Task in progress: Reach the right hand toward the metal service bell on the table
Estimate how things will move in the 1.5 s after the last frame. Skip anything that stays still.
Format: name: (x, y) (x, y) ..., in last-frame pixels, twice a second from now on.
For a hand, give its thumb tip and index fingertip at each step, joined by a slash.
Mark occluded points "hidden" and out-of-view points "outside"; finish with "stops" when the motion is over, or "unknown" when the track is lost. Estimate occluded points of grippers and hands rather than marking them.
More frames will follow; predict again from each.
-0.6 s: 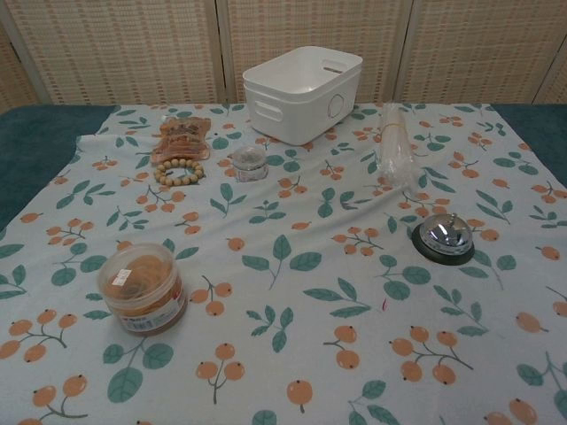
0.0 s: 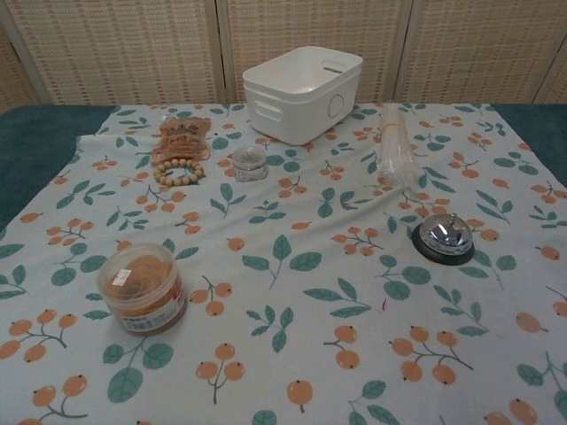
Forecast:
right robot hand: outside (544, 220)/(470, 190) (484, 233)/(422, 204) (524, 212)/(454, 178)

